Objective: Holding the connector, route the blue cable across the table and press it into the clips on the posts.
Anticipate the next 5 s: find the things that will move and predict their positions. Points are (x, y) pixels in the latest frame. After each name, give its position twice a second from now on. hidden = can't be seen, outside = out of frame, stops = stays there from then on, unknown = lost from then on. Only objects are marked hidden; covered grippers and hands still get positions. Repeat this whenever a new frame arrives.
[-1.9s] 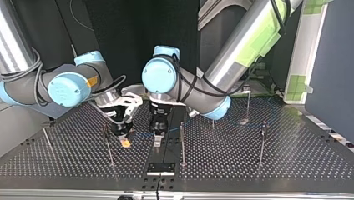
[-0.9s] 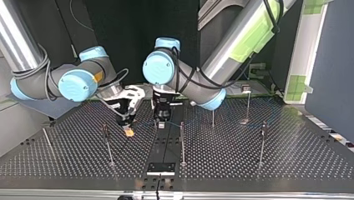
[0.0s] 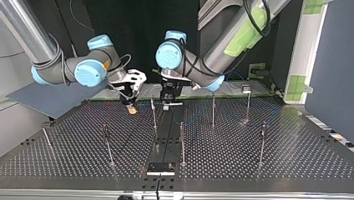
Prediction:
blue cable: (196, 111) (195, 110) (195, 108) (194, 109) (194, 110) (193, 110) (192, 111) (191, 111) stops
robot's left gripper: (166, 109) (171, 96) (175, 86) (169, 91) (169, 103) (169, 102) (169, 108) (166, 116) (167, 108) (167, 96) (148, 93)
robot's right gripper: (135, 106) (136, 97) (135, 93) (135, 95) (133, 96) (130, 98) (126, 101) (121, 107) (117, 108) stops

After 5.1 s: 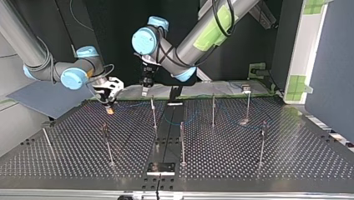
blue cable: (188, 111) (187, 111) (187, 111) (187, 111) (187, 111) (187, 111) (187, 111) (187, 111) (185, 111) (182, 112) (179, 113)
robot's left gripper: (144, 91) (138, 86) (136, 89) (131, 97) (136, 102) (138, 104) (138, 104) (138, 105) (132, 106) (133, 108) (131, 104)
robot's right gripper: (113, 108) (111, 108) (112, 108) (112, 108) (112, 108) (113, 108) (114, 108) (114, 108) (108, 113) (96, 119) (86, 122)

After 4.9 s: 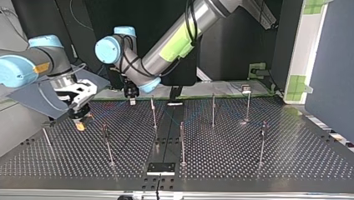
robot's left gripper: (133, 104) (125, 118) (122, 128) (124, 123) (122, 129) (129, 139) (128, 144) (125, 131) (114, 117) (127, 126) (139, 127)
robot's right gripper: (86, 122) (86, 123) (82, 127) (83, 129) (82, 129) (77, 134) (73, 137) (74, 137) (76, 136) (77, 136) (80, 135)

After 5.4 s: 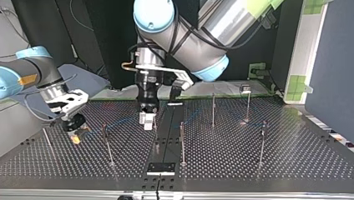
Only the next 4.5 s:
robot's left gripper: (145, 125) (151, 114) (157, 104) (163, 96) (168, 82) (176, 74) (183, 64) (187, 60) stops

